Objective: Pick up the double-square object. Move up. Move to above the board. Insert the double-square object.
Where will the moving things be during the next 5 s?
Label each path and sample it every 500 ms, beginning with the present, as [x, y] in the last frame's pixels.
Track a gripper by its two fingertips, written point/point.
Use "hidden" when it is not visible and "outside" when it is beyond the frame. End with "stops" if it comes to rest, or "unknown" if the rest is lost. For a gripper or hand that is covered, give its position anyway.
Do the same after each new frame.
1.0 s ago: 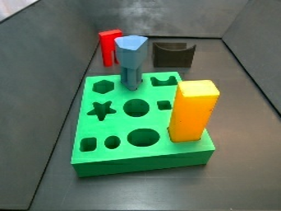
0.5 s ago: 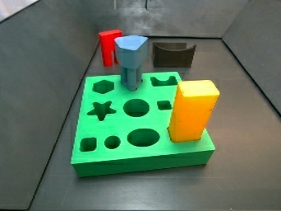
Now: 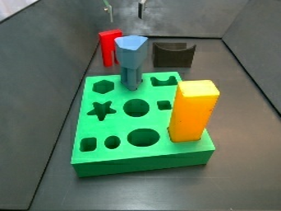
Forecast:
red double-square peg: [112, 48] [112, 48] [112, 48] [112, 48] [115, 47] [112, 45] [114, 39] [115, 23] [120, 6] [125, 0] hidden
gripper: [140, 19]/[114, 22] [124, 32]/[98, 36] [128, 38]/[103, 44] [127, 43]/[103, 49] [121, 45]/[110, 47] [119, 43]/[108, 45] [120, 37]/[109, 40] [119, 23]/[108, 25] [127, 1]/[116, 2] outside outside

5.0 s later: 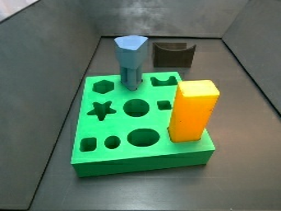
red double-square peg: hidden hidden hidden hidden [143, 0] [172, 12] [178, 44] [179, 62] [179, 68] [180, 75] [179, 82]
gripper: outside outside outside outside outside [187, 2]/[160, 4] [190, 42]/[167, 45] [189, 62]/[167, 65] [184, 78]/[164, 81] [186, 79]/[167, 82] [187, 79]/[168, 82]

